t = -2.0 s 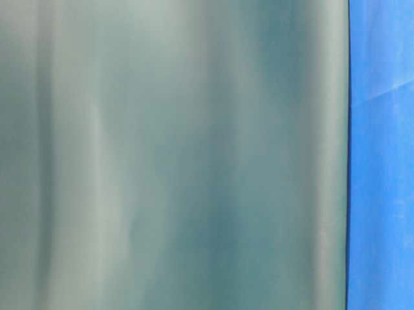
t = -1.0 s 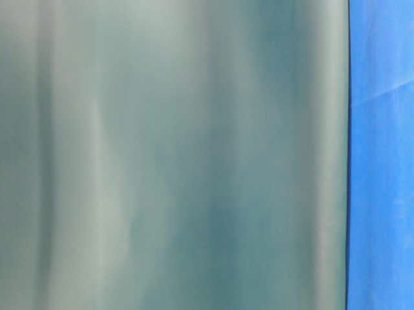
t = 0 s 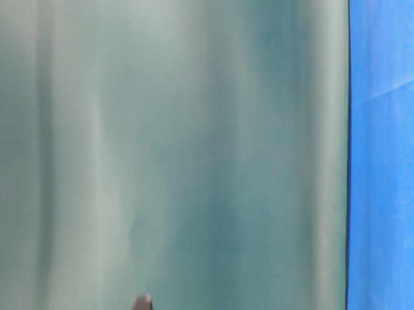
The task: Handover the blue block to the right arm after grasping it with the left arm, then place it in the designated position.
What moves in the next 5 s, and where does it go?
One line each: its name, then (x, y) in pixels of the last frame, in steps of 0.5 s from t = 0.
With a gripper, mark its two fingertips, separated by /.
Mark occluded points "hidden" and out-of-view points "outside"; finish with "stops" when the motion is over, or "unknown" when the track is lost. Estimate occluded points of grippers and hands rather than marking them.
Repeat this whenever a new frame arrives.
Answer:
left gripper: (140, 296)/(148, 296) (141, 171)/(155, 174) (169, 61)/(179, 82) (224, 63)/(224, 85) (272, 65)/(263, 87) (278, 67)/(267, 89) (279, 68)/(267, 90) (298, 67)/(284, 89) (321, 65)/(303, 89) (384, 65)/(357, 89) outside

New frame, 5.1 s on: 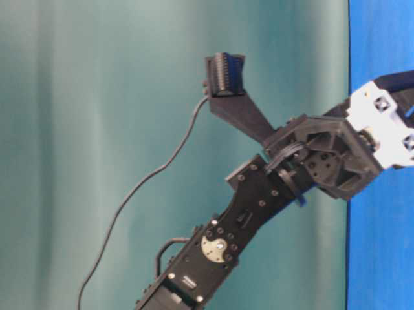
blue block: hidden hidden hidden hidden hidden hidden hidden (215, 99) (215, 99) (215, 101) (202, 119)
left gripper: outside outside outside outside outside outside outside (239, 88)/(231, 107) (239, 88)/(231, 107) (239, 90)/(231, 108) (223, 106)/(219, 122)

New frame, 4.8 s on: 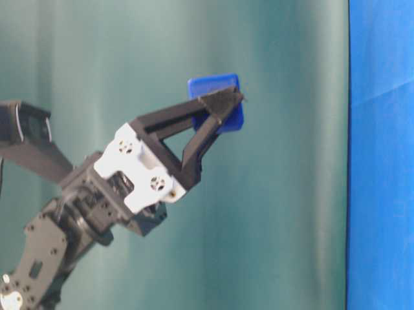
blue block: (215, 104) (172, 152) (157, 187) (149, 205) stops
left gripper: (239, 92)/(232, 110) (188, 136)/(192, 149) (169, 169)/(176, 176) (159, 185)/(167, 189) stops

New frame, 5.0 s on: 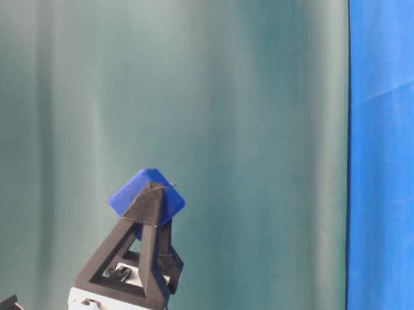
blue block: (147, 204) (147, 204) (146, 204) (146, 204) (145, 203) (143, 201) (142, 200) (144, 200) (144, 198) (143, 152) (138, 102)
right gripper: outside (88, 37)/(161, 21) (90, 147)/(166, 126) (101, 216)/(177, 195) (106, 228)/(182, 206) (112, 225)/(179, 207) (116, 223)/(177, 208) (117, 222)/(178, 207) (118, 219)/(178, 205) (119, 176)/(176, 159) (116, 129)/(171, 110)

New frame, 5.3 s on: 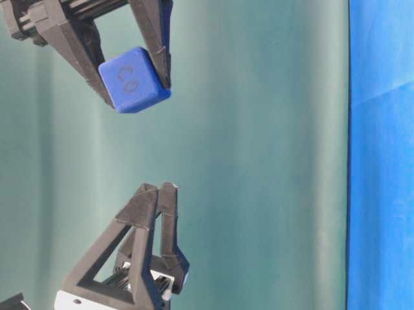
blue block: (135, 80) (116, 64) (118, 57) (124, 54) (125, 53) (129, 52) (146, 41) (182, 15) (190, 10) (205, 15) (259, 35)
right gripper: (113, 108)/(168, 88) (90, 74)/(131, 74) (96, 65)/(125, 69) (108, 63)/(126, 68) (110, 62)/(128, 68) (115, 61)/(133, 67) (133, 52)/(153, 54) (170, 29)/(193, 25) (178, 25)/(201, 19) (192, 31)/(218, 24) (242, 52)/(277, 45)

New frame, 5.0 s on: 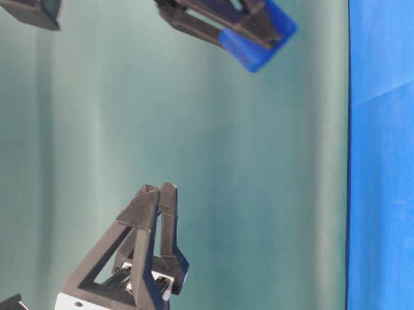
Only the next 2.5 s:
blue block: (257, 34) (358, 68) hidden hidden hidden hidden
right gripper: (241, 52)/(276, 44) (341, 85)/(373, 77) (393, 102)/(413, 95) (410, 109)/(413, 102) (385, 108)/(397, 101) (349, 105)/(376, 98)

